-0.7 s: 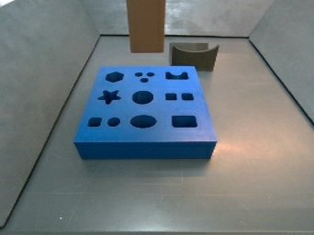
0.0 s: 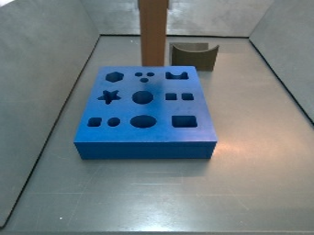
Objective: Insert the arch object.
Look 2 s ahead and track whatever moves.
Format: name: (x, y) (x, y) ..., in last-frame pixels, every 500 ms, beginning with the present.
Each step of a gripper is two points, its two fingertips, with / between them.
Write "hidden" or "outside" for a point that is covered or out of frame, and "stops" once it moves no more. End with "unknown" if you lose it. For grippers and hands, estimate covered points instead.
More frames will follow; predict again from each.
brown arch peg: (153, 25) (168, 37) (182, 39) (182, 39) (180, 49)
robot gripper: (138, 9)/(169, 9) (152, 24)/(185, 25) (168, 27)/(200, 27) (167, 28)/(199, 26) (165, 37)/(197, 36)

